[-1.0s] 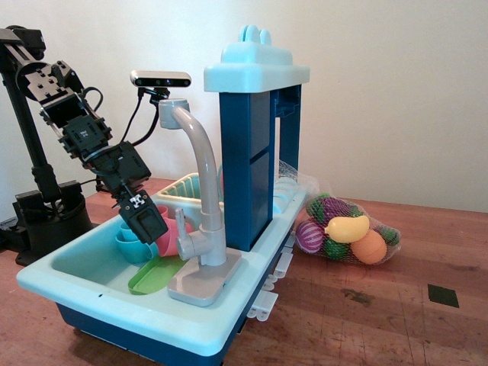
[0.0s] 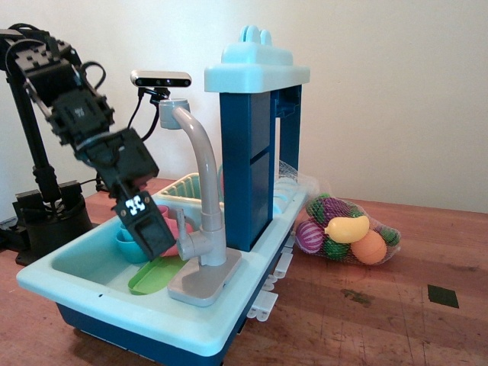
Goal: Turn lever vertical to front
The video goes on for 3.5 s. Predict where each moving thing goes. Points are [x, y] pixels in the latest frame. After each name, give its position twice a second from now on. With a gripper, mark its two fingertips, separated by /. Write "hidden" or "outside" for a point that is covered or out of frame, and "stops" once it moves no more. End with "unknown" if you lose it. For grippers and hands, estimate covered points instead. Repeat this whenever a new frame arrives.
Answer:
black robot gripper: [164, 254]/[162, 247] [188, 204]/[185, 197] [196, 205]/[193, 198] [192, 227]/[188, 220] [185, 233]/[182, 226] [159, 235]/[157, 228] [117, 213]/[116, 208] [115, 210]/[115, 205]

